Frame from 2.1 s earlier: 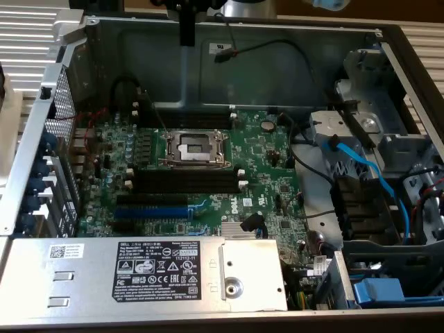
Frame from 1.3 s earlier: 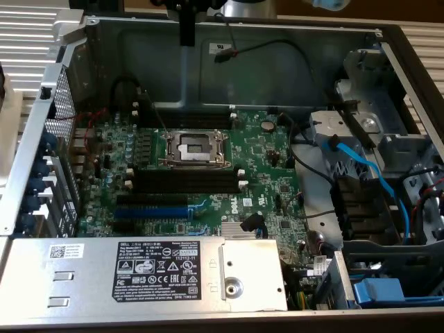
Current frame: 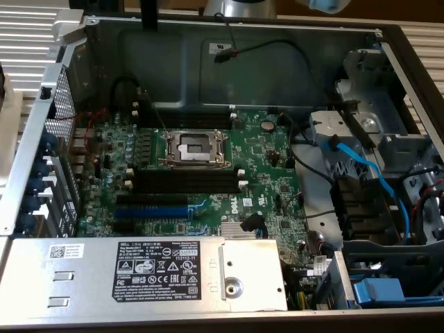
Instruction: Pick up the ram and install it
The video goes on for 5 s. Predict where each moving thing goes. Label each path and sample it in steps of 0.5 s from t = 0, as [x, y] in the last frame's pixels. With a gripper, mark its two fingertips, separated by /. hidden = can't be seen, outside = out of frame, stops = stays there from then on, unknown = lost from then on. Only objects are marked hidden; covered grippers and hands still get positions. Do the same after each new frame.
gripper: [149, 29]/[148, 29] [120, 28]/[120, 28] [85, 27]/[84, 27] [46, 26]/[46, 26] [12, 25]/[12, 25] outside outside outside outside outside outside

